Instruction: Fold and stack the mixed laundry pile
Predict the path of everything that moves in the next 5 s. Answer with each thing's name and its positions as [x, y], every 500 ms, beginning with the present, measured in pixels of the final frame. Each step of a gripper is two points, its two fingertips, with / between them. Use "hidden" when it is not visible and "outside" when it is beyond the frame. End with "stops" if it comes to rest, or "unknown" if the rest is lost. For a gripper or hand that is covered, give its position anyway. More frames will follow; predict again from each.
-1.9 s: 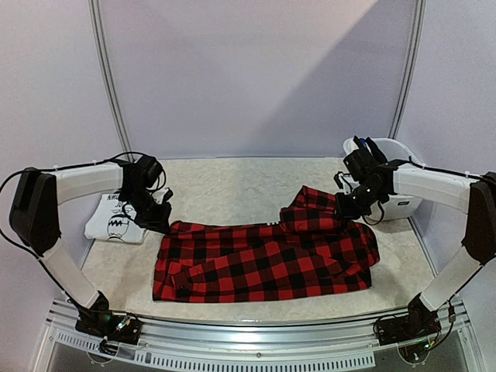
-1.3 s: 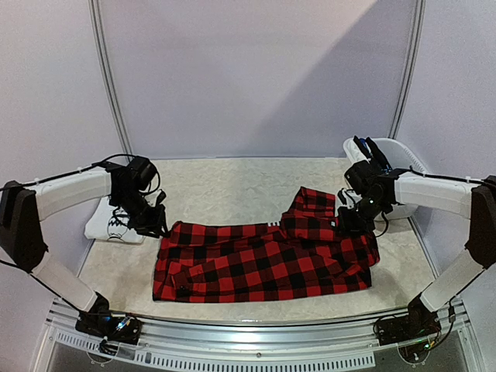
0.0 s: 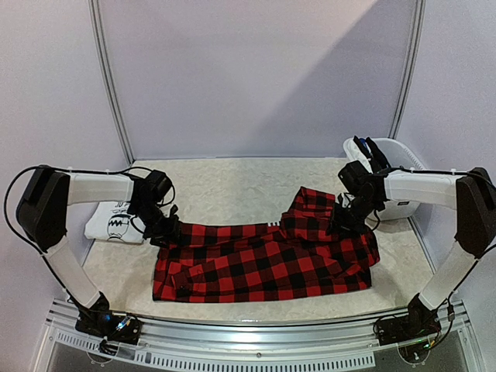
robot's left gripper: [172, 247]/[184, 245] [177, 244]/[177, 244] [175, 232]/[175, 232] [175, 260]/[177, 259] [172, 224]/[184, 221] [205, 227]/[212, 226] [219, 240]/[225, 239] [215, 233]/[220, 233] [204, 218]/[214, 218] [186, 212]/[203, 213] [173, 218]/[193, 218]
robot's right gripper: [326, 233]/[335, 237] [332, 228]/[332, 228] [344, 213]/[344, 213] [339, 233]/[340, 233] [328, 217]/[343, 220] [308, 214]/[320, 216] [273, 237]/[281, 238] [275, 225]/[284, 226] [279, 203]/[292, 205] [315, 192]/[333, 192] [320, 205]/[334, 200]

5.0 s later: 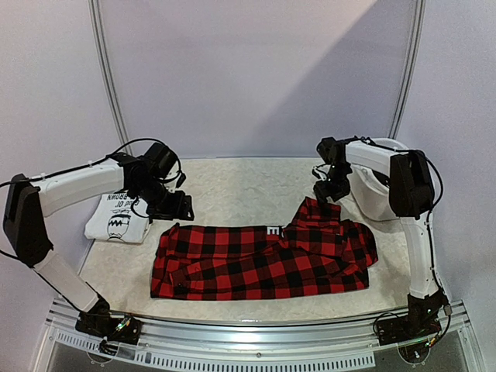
red and black plaid shirt: [267, 257] [269, 255] [272, 251] [273, 248] [271, 248] [264, 256] stops
robot's left gripper: [173, 218]/[193, 218] [169, 222]/[189, 221] [161, 225]/[182, 224] [154, 223]/[183, 222] [148, 219]/[177, 218] [144, 218]/[172, 218] [142, 218]/[171, 220] [155, 220]/[182, 221] [199, 226]/[220, 231] [230, 243]/[251, 253] [244, 246]/[265, 257]
robot's right gripper: [320, 205]/[334, 200] [323, 206]/[326, 205] [329, 190]/[329, 190] [347, 155]/[347, 155] [325, 150]/[326, 150] [282, 196]/[283, 196] [245, 231]/[251, 231] [245, 217]/[264, 221] [306, 217]/[324, 221] [317, 222]/[333, 227] [320, 234]/[335, 239]

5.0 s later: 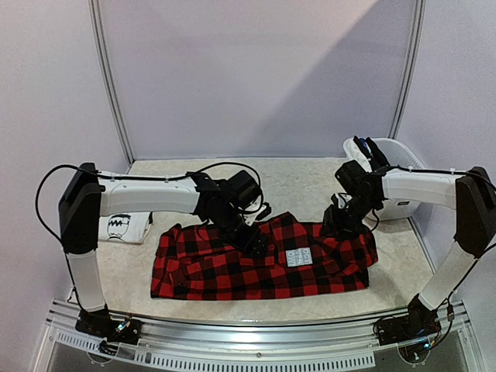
robot's left gripper: [244, 246]/[265, 257] [251, 251]/[271, 263] [257, 259]/[274, 274] [258, 255]/[268, 265] [250, 257]/[250, 257] [216, 257]/[216, 257] [191, 267]/[192, 268] [185, 264]/[200, 285] [178, 259]/[208, 267] [182, 269]/[208, 259] [189, 256]/[213, 245]

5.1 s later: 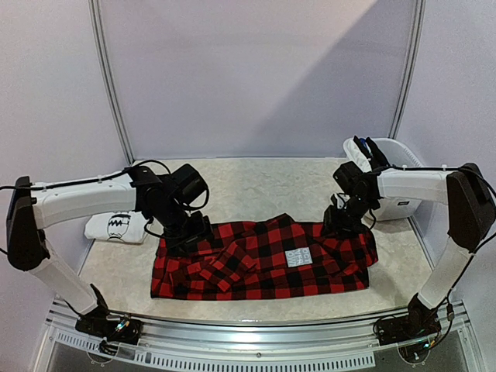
robot's left gripper: [191, 255]/[215, 244] [199, 268]/[220, 261] [205, 279]/[225, 272] [217, 272]/[220, 271] [212, 244]/[213, 244] [200, 225]/[200, 225] [191, 224]/[191, 224] [180, 249]/[181, 249] [175, 259]/[176, 259] [168, 215]/[187, 220] [202, 209]/[218, 214]
robot's right gripper: [321, 234]/[336, 238] [323, 234]/[339, 237] [324, 235]/[340, 237] [324, 236]/[340, 239] [325, 236]/[340, 238] [325, 225]/[341, 229] [330, 218]/[346, 224] [333, 225]/[350, 232] [331, 229]/[347, 235] [321, 256]/[336, 260] [320, 270]/[334, 273]

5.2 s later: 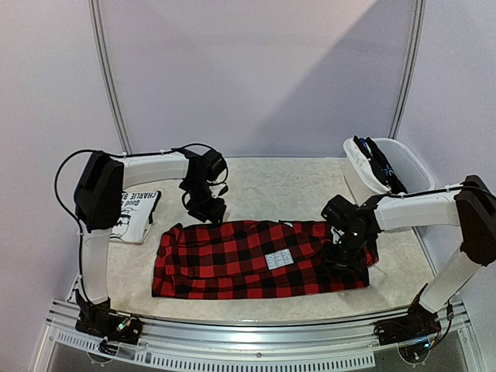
red and black plaid shirt: [262, 259] [255, 255] [244, 251] [241, 248] [250, 250] [259, 252] [260, 251] [260, 251] [260, 251] [258, 253] [256, 254]
robot's left gripper: [205, 221]/[220, 226] [198, 234]/[212, 238] [190, 243]/[204, 246] [187, 254]/[201, 255] [203, 275]/[218, 274] [230, 278]/[246, 278] [211, 262]/[228, 265] [195, 281]/[208, 286] [207, 295]/[216, 302] [208, 305]/[208, 305] [191, 306]/[197, 310]
robot's right gripper: [319, 272]/[333, 275] [313, 256]/[326, 259] [303, 232]/[315, 234] [291, 210]/[301, 213] [276, 195]/[285, 199] [274, 189]/[284, 193] [279, 169]/[291, 172] [303, 180]/[317, 184] [308, 225]/[324, 229] [303, 235]/[319, 240] [304, 235]/[319, 241]

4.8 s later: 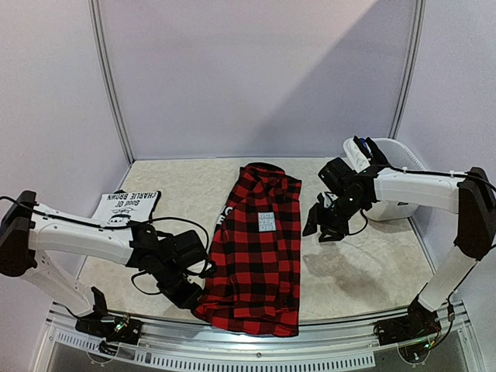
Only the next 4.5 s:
red and black plaid shirt: [256, 254] [256, 254] [256, 254] [256, 254] [256, 250] [263, 247] stops
robot's left gripper: [195, 309]/[195, 309] [190, 281]/[206, 292] [184, 263]/[200, 270] [186, 263]/[201, 267] [188, 262]/[202, 266] [193, 263]/[206, 266] [199, 280]/[213, 282] [207, 295]/[223, 295] [214, 307]/[230, 308] [226, 310]/[233, 310]
robot's right gripper: [303, 234]/[319, 240] [305, 247]/[321, 252] [295, 256]/[310, 262] [290, 263]/[299, 267] [293, 259]/[293, 259] [300, 258]/[310, 261] [309, 284]/[324, 290] [313, 303]/[325, 308] [312, 310]/[313, 310] [310, 310]/[310, 310]

